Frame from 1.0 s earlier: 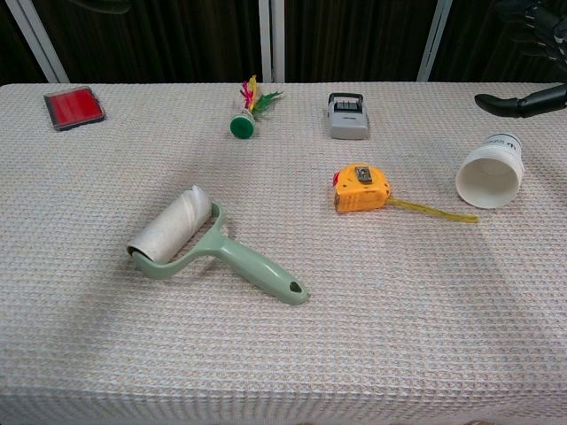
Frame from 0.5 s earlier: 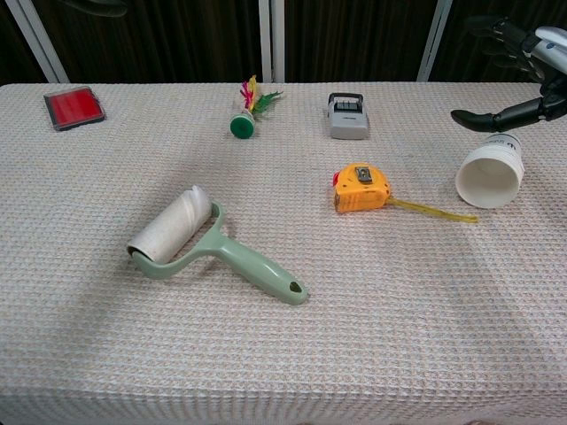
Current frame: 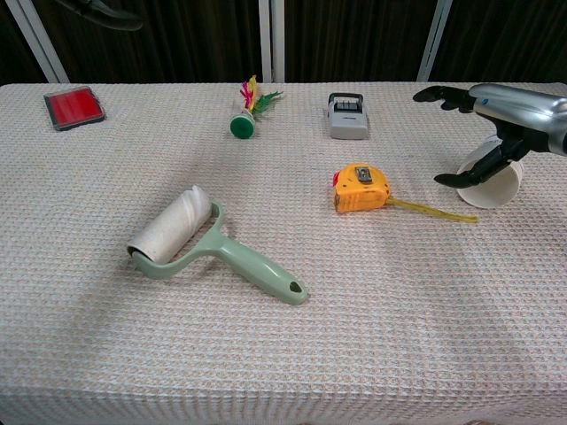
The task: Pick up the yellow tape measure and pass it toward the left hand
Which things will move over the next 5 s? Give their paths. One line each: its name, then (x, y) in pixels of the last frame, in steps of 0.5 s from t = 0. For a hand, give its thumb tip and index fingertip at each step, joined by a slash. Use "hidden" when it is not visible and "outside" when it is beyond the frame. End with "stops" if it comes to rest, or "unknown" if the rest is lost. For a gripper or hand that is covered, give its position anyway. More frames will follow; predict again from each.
yellow tape measure: (362, 189) (362, 189) (362, 189) (362, 189) (360, 188) (355, 165) (333, 102) (288, 51) (253, 37) (246, 37) (245, 39)
left robot hand: (143, 23)/(142, 0) (149, 37)/(146, 0) (151, 40)/(149, 0) (150, 46)/(149, 0) (148, 52)/(149, 0) (148, 52)/(149, 0) (154, 31)/(157, 0) (177, 8)/(184, 0) (211, 7)/(221, 0) (231, 4)/(243, 0) (234, 3)/(246, 0)
right robot hand: (434, 179)/(413, 98) (373, 202)/(338, 131) (364, 214)/(331, 147) (357, 210)/(331, 161) (355, 208)/(336, 171) (347, 185)/(334, 145) (321, 115)/(325, 77) (272, 51)/(297, 21) (235, 35)/(265, 8) (228, 34)/(258, 10) (226, 36)/(256, 12)

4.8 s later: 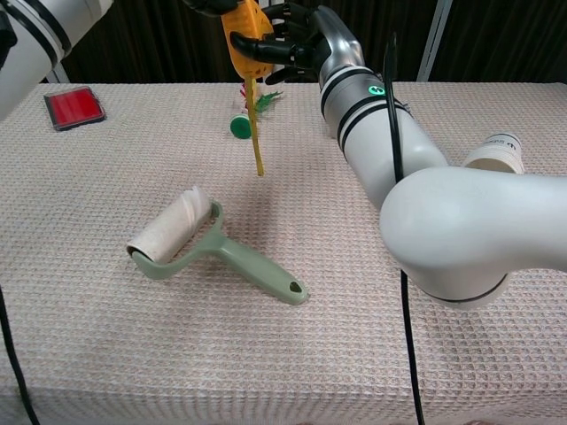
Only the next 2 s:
yellow tape measure: (248, 39) (239, 38) (241, 36) (245, 38) (253, 50)
right robot hand: (230, 36)/(260, 13) (221, 35)/(252, 10) (224, 33)/(253, 8) (229, 35)/(255, 9) (238, 49)/(263, 21)

